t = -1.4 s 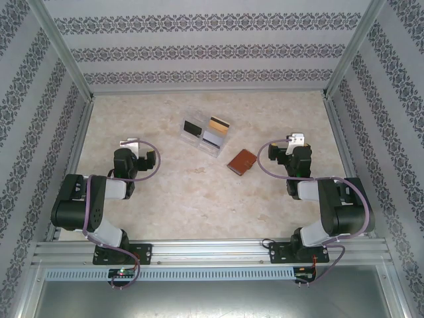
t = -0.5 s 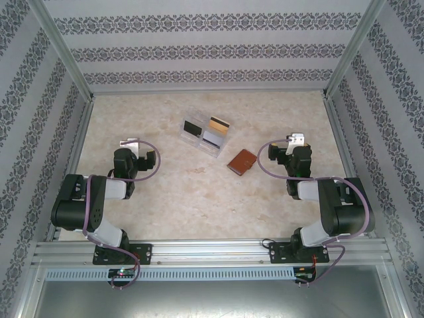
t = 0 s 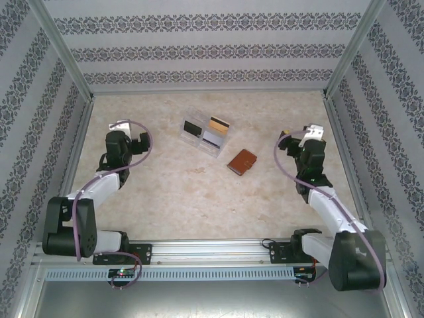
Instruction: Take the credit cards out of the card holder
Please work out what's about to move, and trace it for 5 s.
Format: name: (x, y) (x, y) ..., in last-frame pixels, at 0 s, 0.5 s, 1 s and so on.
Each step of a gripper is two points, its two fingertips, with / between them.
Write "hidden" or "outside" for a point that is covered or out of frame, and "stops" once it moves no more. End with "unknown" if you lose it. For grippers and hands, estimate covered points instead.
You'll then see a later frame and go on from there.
brown leather card holder: (242, 162) (240, 163) (239, 163) (237, 164) (227, 177) (220, 184) (219, 184) (219, 185) (219, 185) (216, 181) (192, 169)
robot's left gripper: (120, 136)/(143, 134) (124, 137)/(146, 130) (132, 139)/(152, 133) (136, 141)/(155, 135) (143, 144)/(161, 137) (179, 160)/(193, 156) (202, 178)/(212, 175) (208, 185)/(216, 183) (213, 184)/(218, 182) (209, 178)/(210, 178) (183, 164)/(185, 164)
robot's right gripper: (287, 132)/(311, 138) (270, 149)/(290, 159) (245, 156)/(259, 162) (238, 160)/(250, 163) (225, 177)/(239, 179) (232, 178)/(242, 182) (232, 181)/(237, 184) (231, 180)/(234, 182) (230, 179)/(234, 181) (231, 175)/(241, 180) (243, 168)/(259, 175)

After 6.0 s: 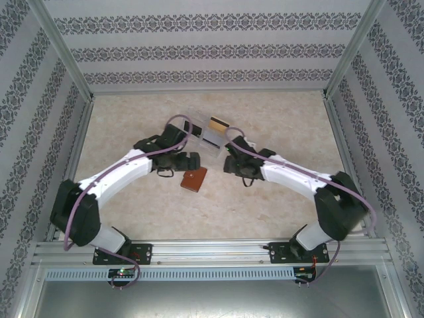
brown leather card holder: (193, 179) (200, 180) (207, 182) (211, 183) (212, 183) (215, 184) (220, 187) stops
robot's left gripper: (173, 165)/(196, 165) (145, 165)/(167, 158) (143, 166)/(164, 158) (142, 166)/(164, 158) (138, 165)/(160, 156) (139, 165)/(161, 156) (140, 166)/(162, 157) (164, 171)/(179, 164) (200, 184)/(208, 180) (207, 189)/(214, 185) (211, 187)/(217, 183)
robot's right gripper: (230, 166)/(245, 170) (195, 166)/(211, 166) (200, 170)/(215, 171) (205, 174)/(222, 173) (209, 172)/(226, 172) (228, 178)/(244, 180) (219, 176)/(235, 178) (227, 179)/(243, 183) (229, 185)/(235, 186) (226, 185)/(232, 186) (225, 185)/(230, 186)

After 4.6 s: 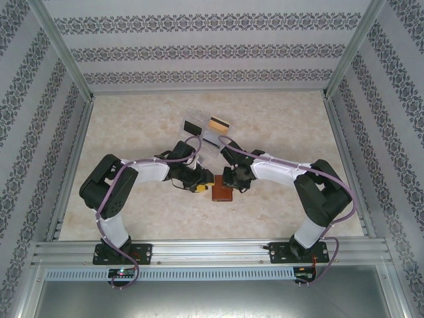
robot's left gripper: (208, 188)/(214, 184) (211, 187)/(217, 183) (212, 186)/(218, 182) (210, 185)/(215, 182) (212, 185)/(218, 183) (215, 180)/(216, 179) (215, 179)/(215, 179) (214, 179)/(214, 179) (213, 180)/(213, 180) (196, 175)/(212, 171) (185, 169)/(205, 164)
robot's right gripper: (226, 185)/(232, 186) (225, 185)/(230, 186) (226, 184)/(230, 187) (227, 185)/(229, 186) (227, 184)/(229, 186) (227, 182)/(234, 184) (222, 181)/(229, 183) (225, 181)/(227, 181) (238, 183)/(239, 183) stops

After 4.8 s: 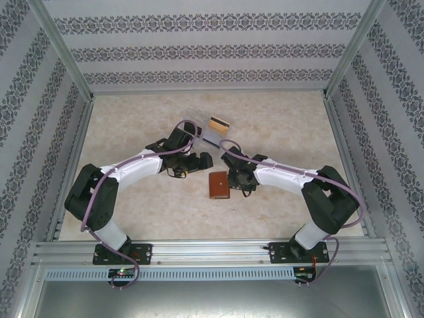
brown leather card holder: (219, 185) (217, 184) (206, 180) (204, 176) (205, 175) (210, 175) (212, 175) stops
robot's left gripper: (190, 171)/(210, 166) (175, 167)/(196, 161) (160, 168)/(180, 160) (162, 163)/(182, 154) (178, 161)/(192, 155) (193, 172)/(202, 167) (202, 174)/(211, 170) (221, 175)/(229, 172) (221, 176)/(226, 175) (222, 177)/(222, 177) (203, 167)/(210, 164)
robot's right gripper: (235, 184)/(241, 185) (230, 178)/(232, 178) (213, 168)/(214, 168) (209, 163)/(210, 163) (218, 165)/(219, 165) (237, 173)/(238, 173) (238, 176)/(239, 177) (239, 176)/(242, 177) (241, 169)/(249, 172) (231, 178)/(231, 178) (229, 179)/(229, 179)

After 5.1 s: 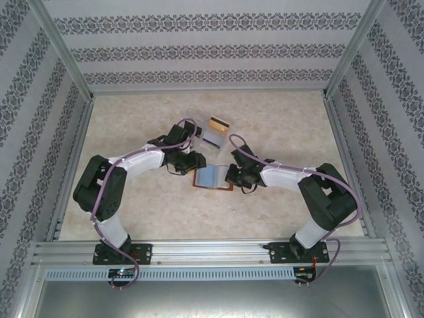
robot's left gripper: (196, 170)/(205, 167) (198, 174)/(205, 171) (199, 176)/(207, 173) (203, 178)/(209, 175) (206, 178)/(209, 177) (207, 177)/(209, 177) (201, 175)/(205, 174) (202, 177)/(206, 176) (207, 177)/(212, 175) (218, 174)/(225, 172) (222, 172)/(230, 170)
robot's right gripper: (230, 179)/(230, 179) (230, 180)/(230, 180) (229, 179)/(230, 179) (229, 179)/(229, 179) (221, 175)/(225, 177) (216, 181)/(220, 183) (217, 182)/(220, 183) (217, 182)/(220, 183) (219, 179)/(223, 181) (233, 170)/(238, 173) (236, 171)/(240, 172)

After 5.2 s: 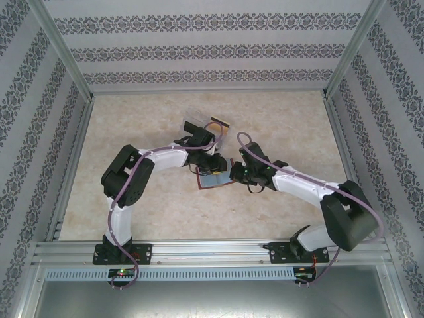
robot's left gripper: (223, 171)/(227, 170) (210, 168)/(216, 167) (200, 174)/(209, 171) (203, 176)/(211, 173) (211, 172)/(218, 170) (220, 169)/(225, 166) (218, 168)/(223, 165) (211, 170)/(217, 167) (211, 171)/(217, 169) stops

